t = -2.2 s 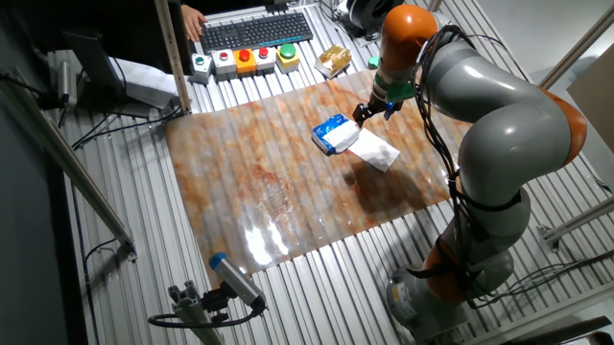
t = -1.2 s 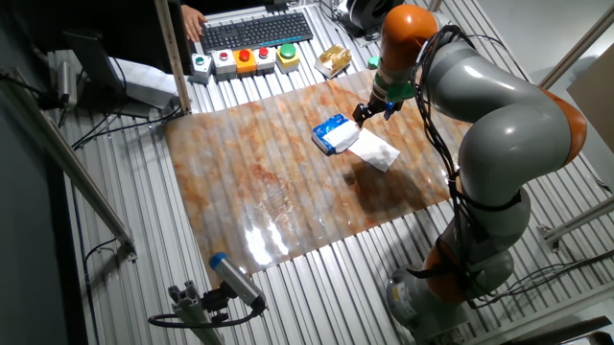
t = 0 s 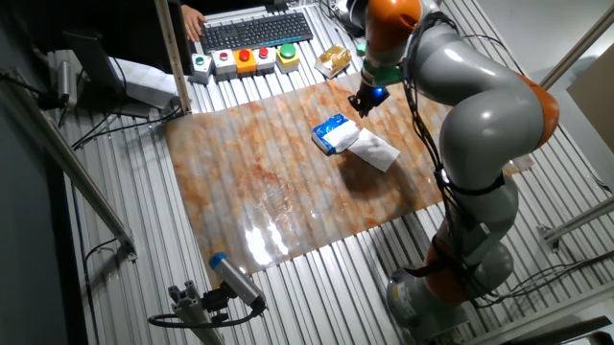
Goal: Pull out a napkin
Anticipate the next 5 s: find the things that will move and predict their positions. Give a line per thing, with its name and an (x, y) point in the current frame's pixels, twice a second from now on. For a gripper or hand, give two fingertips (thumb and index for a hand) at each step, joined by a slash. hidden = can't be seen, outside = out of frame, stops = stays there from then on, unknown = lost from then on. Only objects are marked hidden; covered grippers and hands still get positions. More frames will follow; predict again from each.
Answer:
gripper: (359, 116)/(365, 114) (357, 119)/(357, 119) (352, 119)/(352, 119) (352, 119)/(352, 119) (352, 119)/(352, 119) (352, 119)/(352, 119) (352, 119)/(352, 119) (352, 119)/(352, 119) (348, 118)/(351, 117) (340, 117)/(348, 115) (334, 122)/(342, 121)

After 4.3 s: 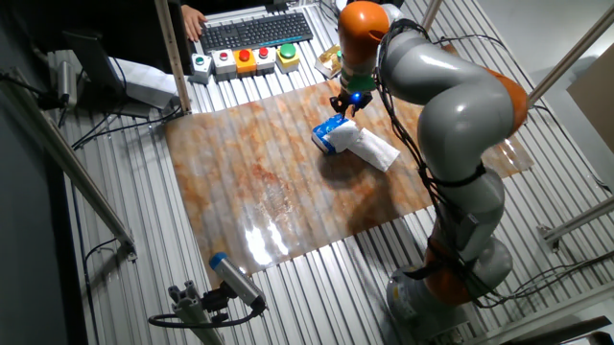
gripper: (342, 116)/(350, 115) (335, 119)/(343, 117) (333, 128)/(341, 127) (333, 130)/(341, 130) (332, 132)/(340, 131) (335, 132)/(337, 132) (332, 131)/(341, 130) (326, 133)/(344, 132) (330, 134)/(340, 133) (335, 134)/(336, 134) (335, 130)/(335, 130)

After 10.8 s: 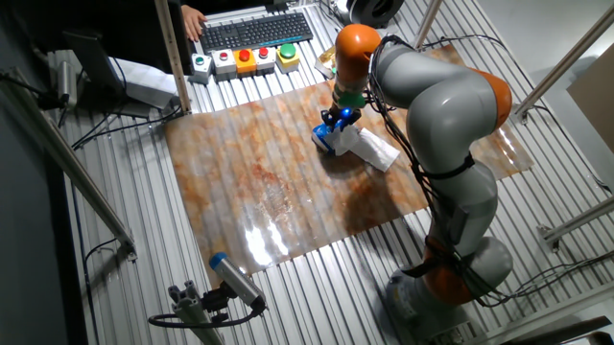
gripper: (331, 130)/(339, 129) (329, 133)/(337, 133) (330, 135)/(338, 135) (333, 135)/(336, 135) (338, 130)/(345, 129) (343, 127)/(350, 126) (346, 126)/(353, 125) (345, 127)/(353, 126) (346, 126)/(354, 125) (342, 128)/(354, 127) (343, 129)/(351, 129)

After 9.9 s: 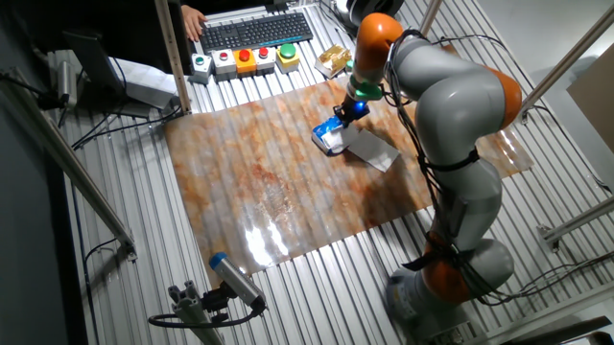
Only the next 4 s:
white napkin: (341, 136) (343, 134) (346, 133) (354, 130) (367, 130) (372, 137) (359, 148) stops
human hand: (206, 21)/(201, 35) (206, 21)/(201, 35) (206, 21)/(201, 35) (206, 21)/(201, 35) (206, 21)/(201, 35) (206, 21)/(201, 35) (206, 21)/(201, 35) (206, 21)/(201, 35) (238, 7)/(232, 16)
gripper: (343, 125)/(343, 125) (345, 122)/(345, 122) (349, 119)/(349, 119) (358, 117)/(358, 117) (372, 114)/(372, 114) (375, 116)/(378, 115) (366, 116)/(377, 114) (357, 116)/(360, 115) (350, 121)/(350, 121)

